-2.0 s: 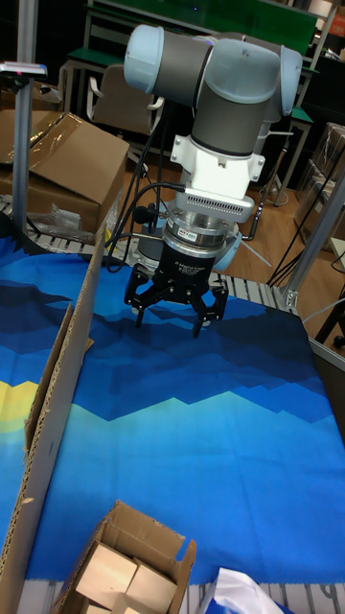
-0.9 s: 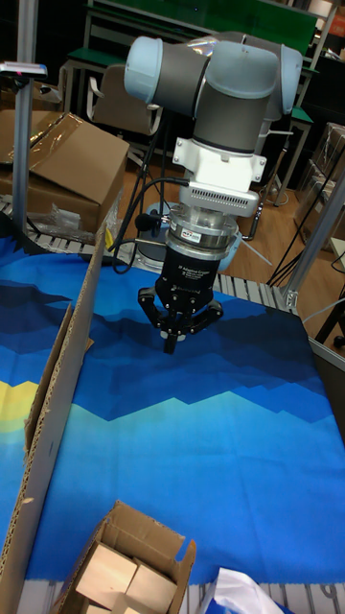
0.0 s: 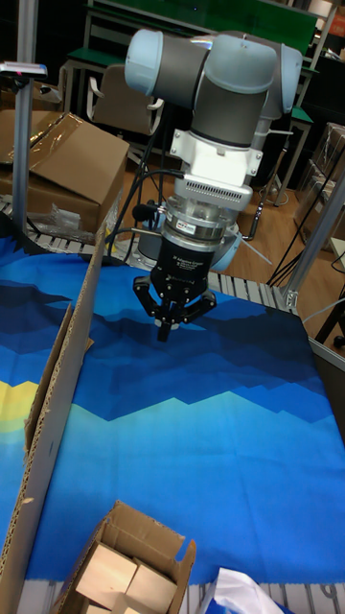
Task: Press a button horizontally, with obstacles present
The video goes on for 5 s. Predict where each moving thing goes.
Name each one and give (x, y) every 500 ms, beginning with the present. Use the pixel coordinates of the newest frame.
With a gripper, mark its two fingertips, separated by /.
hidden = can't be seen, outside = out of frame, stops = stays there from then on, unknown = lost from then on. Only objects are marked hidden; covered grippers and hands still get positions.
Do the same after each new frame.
black two-finger gripper: (160, 340)/(164, 341) (161, 340)/(166, 341) (163, 340)/(167, 341) (164, 340)/(169, 342) (165, 344)/(170, 345) (166, 348)/(171, 349) (162, 346)/(166, 347) (156, 343)/(161, 344) (143, 330)/(148, 331) (119, 301)/(124, 302) (95, 271)/(100, 272)

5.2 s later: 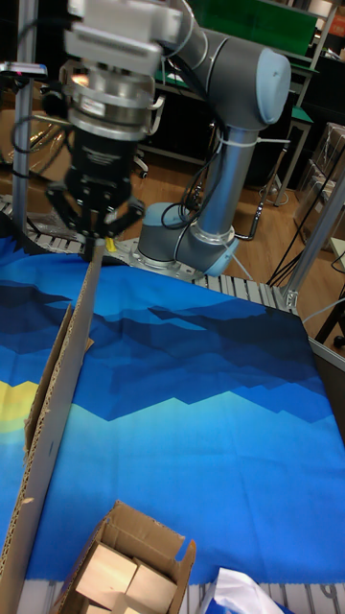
black two-finger gripper: (85, 260)/(91, 261) (50, 264)/(56, 265) (26, 268)/(32, 269) (20, 271)/(26, 273) (14, 275)/(20, 276) outside outside outside outside outside outside

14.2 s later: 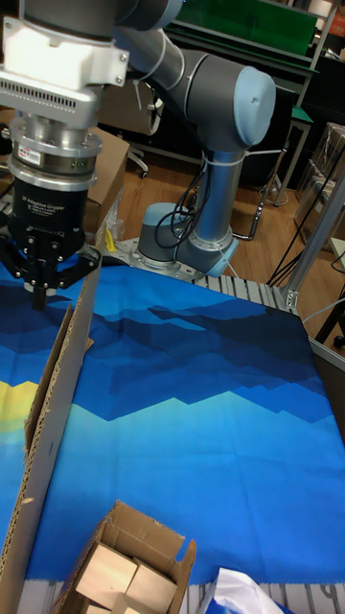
black two-finger gripper: (35, 308)/(41, 309) (71, 296)/(77, 297) (106, 284)/(112, 285) (142, 272)/(148, 273) (148, 317)/(154, 319) (153, 355)/(159, 356) (155, 360)/(160, 361) (156, 365)/(162, 367) (155, 363)/(160, 365) (153, 360)/(158, 362) (151, 351)/(156, 352)

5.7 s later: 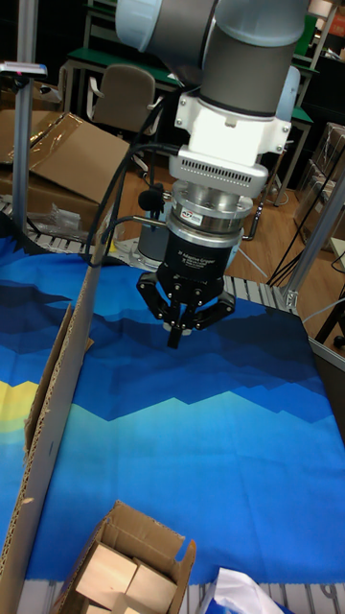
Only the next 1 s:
black two-finger gripper: (169, 346)/(175, 347) (169, 351)/(175, 352) (164, 351)/(169, 352)

